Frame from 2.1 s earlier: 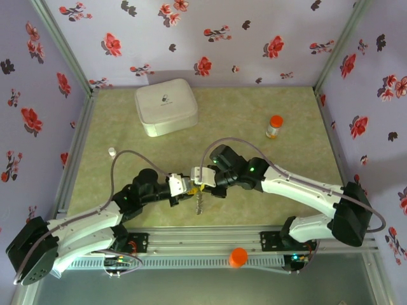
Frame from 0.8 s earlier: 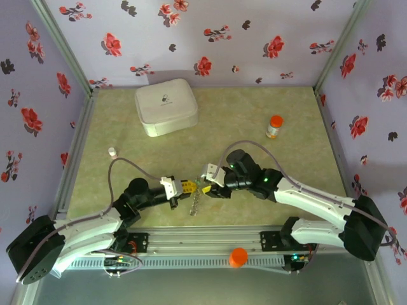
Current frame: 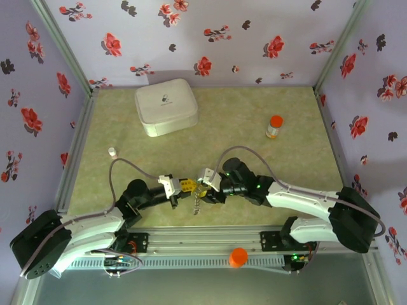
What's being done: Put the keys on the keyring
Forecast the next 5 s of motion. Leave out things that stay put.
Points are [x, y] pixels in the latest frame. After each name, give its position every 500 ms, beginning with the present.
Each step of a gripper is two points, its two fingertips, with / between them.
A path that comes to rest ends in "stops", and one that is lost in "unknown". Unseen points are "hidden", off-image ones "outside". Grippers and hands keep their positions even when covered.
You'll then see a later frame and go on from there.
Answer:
grey metal disc with keyrings: [197, 195] [197, 194] [196, 195] [196, 196] [198, 194] [198, 189] [175, 186] [176, 185] [193, 185] [196, 184] [198, 184]
key with green tag: [196, 184] [195, 184] [193, 186] [193, 185] [191, 183] [192, 181] [163, 180] [162, 173] [183, 166] [189, 165] [192, 164]
robot's left gripper: [197, 185]/[197, 185] [197, 185]/[197, 185] [197, 186]/[197, 186] [196, 186]/[196, 186] [195, 184]/[195, 184] [178, 161]/[189, 177] [127, 141]/[149, 145] [125, 146]/[147, 148] [128, 149]/[150, 152] [129, 148]/[151, 151] [114, 148]/[137, 147]
robot's right gripper: [199, 195]/[201, 186] [200, 190]/[201, 186] [201, 188]/[201, 188] [200, 186]/[201, 186] [205, 184]/[205, 183] [206, 176]/[206, 176] [168, 171]/[168, 171] [194, 172]/[194, 172] [225, 182]/[225, 180] [231, 173]/[239, 160] [270, 150]/[285, 149]

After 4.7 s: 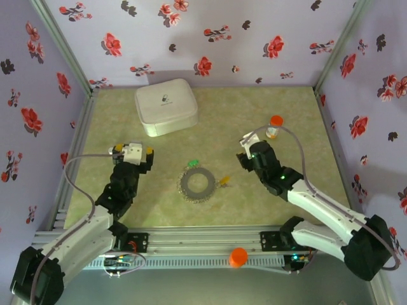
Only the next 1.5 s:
robot's left gripper: [124, 145]/[147, 147] [106, 149]/[129, 146] [109, 146]/[130, 143] [106, 144]/[129, 140]
robot's right gripper: [243, 152]/[257, 144] [274, 149]/[289, 149] [280, 143]/[295, 146] [279, 140]/[294, 143]

